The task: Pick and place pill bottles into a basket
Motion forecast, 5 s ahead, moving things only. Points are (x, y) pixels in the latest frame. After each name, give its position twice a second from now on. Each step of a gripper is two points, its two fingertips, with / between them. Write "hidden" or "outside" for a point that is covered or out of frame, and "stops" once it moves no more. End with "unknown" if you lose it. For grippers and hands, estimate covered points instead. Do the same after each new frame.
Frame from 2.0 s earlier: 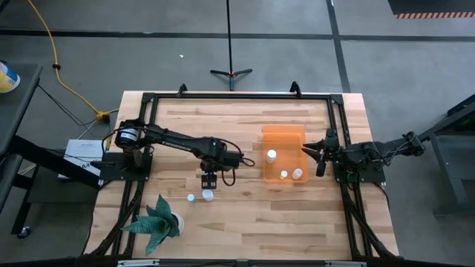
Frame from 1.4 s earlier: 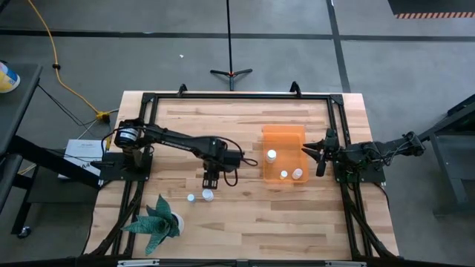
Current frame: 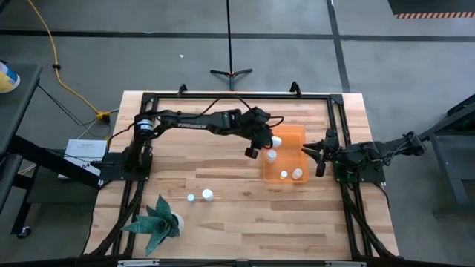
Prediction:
robot's left gripper: (273, 135)/(270, 144) (274, 135)/(271, 144) (271, 134)/(268, 143) (270, 138)/(267, 147) (272, 135)/(268, 147) (273, 131)/(269, 143) (251, 143)/(247, 156) (225, 178)/(223, 192) (214, 179)/(213, 193) (209, 179)/(210, 193) (208, 185)/(209, 199)

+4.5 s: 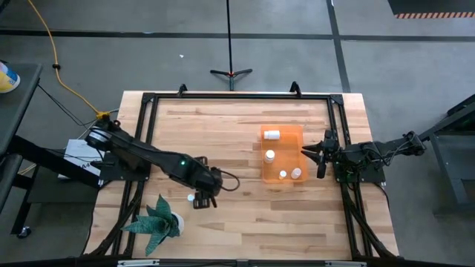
white pill bottle: hidden hidden hidden hidden hidden hidden hidden (251, 161) (259, 162) (266, 163) (267, 162)
robot's left gripper: (209, 179)/(210, 193) (208, 185)/(209, 199) (208, 181)/(209, 195) (212, 187)/(212, 201) (211, 188)/(211, 201) (212, 190)/(212, 200) (222, 184)/(221, 194) (250, 158)/(247, 169) (263, 157)/(260, 167) (269, 157)/(266, 168) (270, 156)/(267, 167)
robot's right gripper: (301, 151)/(302, 148) (301, 150)/(302, 147) (302, 148)/(303, 145) (302, 148)/(303, 145) (302, 148)/(303, 145) (302, 148)/(303, 145) (302, 147)/(302, 144) (297, 158)/(297, 148) (288, 166)/(288, 151) (272, 169)/(273, 154) (264, 170)/(264, 155)

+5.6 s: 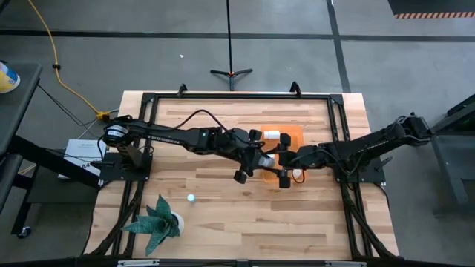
white pill bottle: (266, 162) (264, 156) (278, 146) (291, 137) (289, 128) (286, 125) (283, 132) (280, 138) (276, 142) (274, 147) (273, 148)
robot's left gripper: (269, 157)/(266, 167) (263, 146)/(260, 160) (242, 145)/(240, 160) (244, 144)/(243, 159) (245, 144)/(244, 159) (246, 144)/(245, 159) (245, 145)/(243, 160) (246, 145)/(244, 160) (246, 145)/(244, 160) (245, 145)/(243, 160) (224, 161)/(223, 174)
robot's right gripper: (262, 167)/(262, 154) (262, 162)/(263, 153) (279, 146)/(282, 139) (286, 141)/(288, 135) (283, 131)/(285, 125) (279, 127)/(280, 121) (275, 137)/(277, 132) (275, 142)/(277, 136) (275, 145)/(276, 138) (274, 144)/(276, 136) (274, 139)/(275, 130)

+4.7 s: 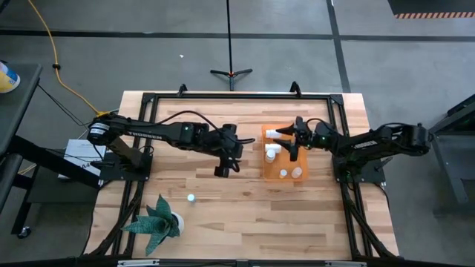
robot's left gripper: (243, 147)/(240, 161) (213, 173)/(213, 186) (200, 186)/(201, 200) (190, 188)/(192, 201) (191, 187)/(192, 200) (194, 175)/(191, 188) (198, 177)/(192, 188) (196, 178)/(188, 188) (195, 180)/(189, 188) (200, 181)/(197, 186) (242, 174)/(240, 180)

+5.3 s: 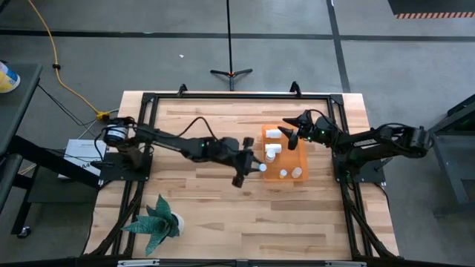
small white-capped pill bottle: (260, 167) (269, 166) (274, 166) (273, 166) (271, 168) stops
robot's left gripper: (263, 165)/(262, 172) (274, 162)/(273, 168) (276, 165)/(275, 172) (276, 165)/(275, 172) (275, 164)/(274, 174) (275, 155)/(273, 170) (247, 153)/(246, 158) (209, 152)/(209, 154) (193, 151)/(193, 152) stops
robot's right gripper: (278, 127)/(282, 120) (278, 126)/(283, 120) (278, 127)/(283, 120) (278, 128)/(283, 121) (278, 128)/(283, 121) (279, 128)/(283, 121) (279, 130)/(283, 123) (278, 131)/(282, 124) (284, 132)/(286, 125) (287, 144)/(288, 135) (294, 149)/(296, 141)

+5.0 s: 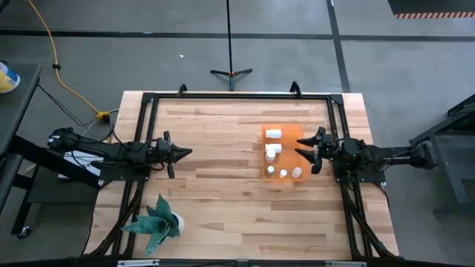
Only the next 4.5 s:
robot's right gripper: (294, 149)/(296, 141) (301, 146)/(302, 142) (302, 140)/(303, 140) (302, 143)/(302, 142) (300, 146)/(300, 146) stops

